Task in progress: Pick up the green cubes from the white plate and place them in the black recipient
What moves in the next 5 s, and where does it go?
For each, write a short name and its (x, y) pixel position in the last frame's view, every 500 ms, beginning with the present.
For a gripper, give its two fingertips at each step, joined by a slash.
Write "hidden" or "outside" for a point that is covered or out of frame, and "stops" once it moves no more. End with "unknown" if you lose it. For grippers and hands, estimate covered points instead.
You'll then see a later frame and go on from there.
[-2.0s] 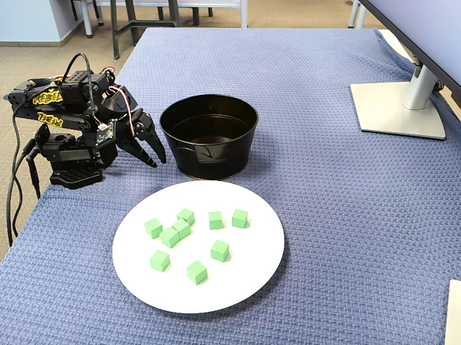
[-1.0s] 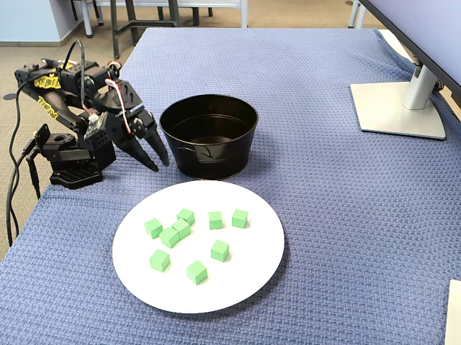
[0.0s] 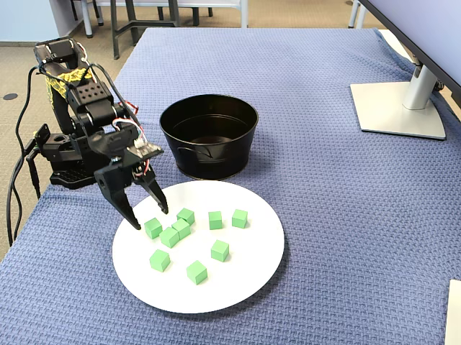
green cube: (153, 228) (153, 228) (152, 231) (167, 159) (190, 102) hidden hidden hidden hidden hidden hidden
gripper: (144, 232)/(160, 223) (145, 246)/(160, 237) (152, 240)/(154, 239) (162, 183)/(165, 181) (190, 108)/(192, 107) (200, 104)/(215, 91) (179, 181)/(197, 169) (174, 209)/(186, 209) (176, 204)/(183, 210) (180, 212)/(188, 217) (182, 217)/(184, 218)

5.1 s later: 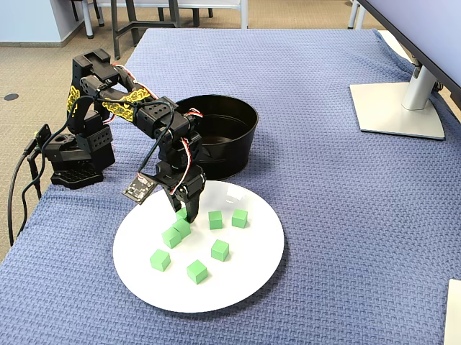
green cube: (184, 216) (187, 142) (207, 107) (215, 135) (210, 136) stops
green cube: (181, 229) (181, 229) (181, 229) (181, 229) (181, 229) (181, 229) (181, 229) (180, 228) (183, 222) (198, 194) (213, 166)
gripper: (182, 216)/(185, 217) (177, 130)/(179, 130) (215, 98)/(219, 96) (194, 130)/(198, 129) (164, 209)/(170, 212) (170, 223)/(179, 231) (177, 220)/(186, 227) (176, 222)/(186, 230) (174, 224)/(180, 228) (175, 208)/(177, 209) (199, 116)/(201, 115)

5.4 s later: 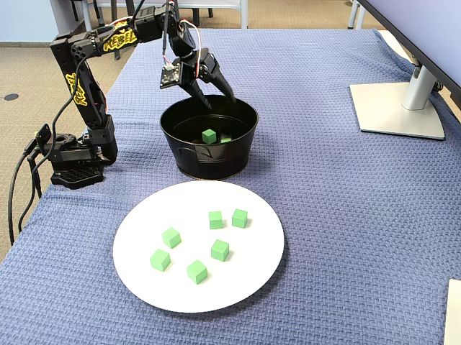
green cube: (171, 238) (171, 238) (171, 239) (170, 239) (169, 239) (170, 239) (173, 162) (198, 111) (202, 129) (206, 147) (206, 147)
gripper: (214, 109)/(230, 104) (178, 179)/(180, 179) (161, 228)/(174, 236) (163, 236)/(176, 244) (167, 240)/(178, 246) (168, 240)/(170, 241) (173, 160)/(175, 160) (197, 116)/(202, 114) (180, 152)/(185, 151) (163, 218)/(175, 221) (163, 232)/(176, 237)

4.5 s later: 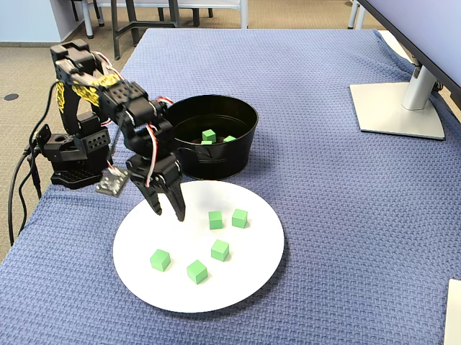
gripper: (163, 218)/(175, 221) (163, 232)/(176, 237) (165, 244)/(178, 248) (162, 255)/(172, 258) (160, 257)/(169, 260) (157, 257)/(171, 261) (152, 257)/(168, 258) (148, 250)/(164, 250) (146, 256)/(163, 255) (148, 264)/(165, 263) (148, 265)/(156, 265)

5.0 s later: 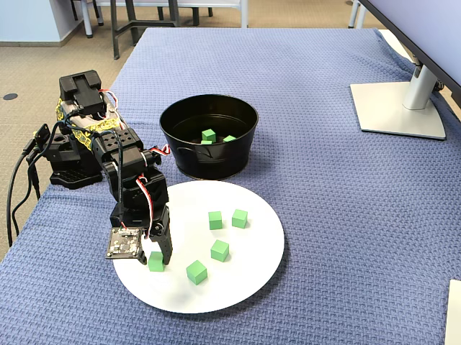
green cube: (156, 262) (151, 252) (179, 136) (204, 117) (187, 144) hidden hidden hidden hidden hidden hidden
gripper: (148, 265)/(156, 265) (148, 257)/(151, 257) (179, 136)/(181, 135) (197, 110)/(207, 106) (192, 129)/(207, 121) (187, 209)/(201, 207) (192, 218)/(218, 217) (197, 223)/(219, 222) (202, 224)/(220, 222) (208, 225)/(224, 223) (211, 225)/(213, 224)

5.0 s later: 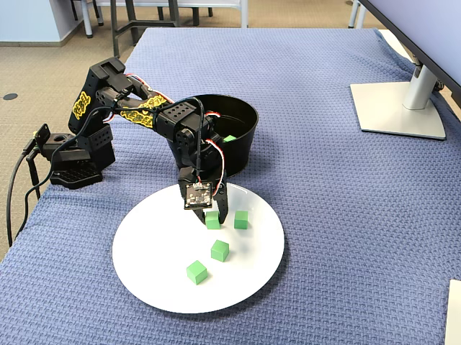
green cube: (212, 220) (178, 176) (201, 127) hidden hidden hidden hidden hidden hidden (218, 143) (218, 143)
gripper: (211, 225)/(213, 224) (177, 179)/(179, 178) (202, 120)/(204, 119) (206, 111)/(225, 99) (202, 190)/(212, 190) (222, 201)/(238, 206) (231, 201)/(245, 205) (232, 195)/(247, 184) (241, 199)/(251, 189) (247, 201)/(254, 193) (249, 206)/(255, 197)

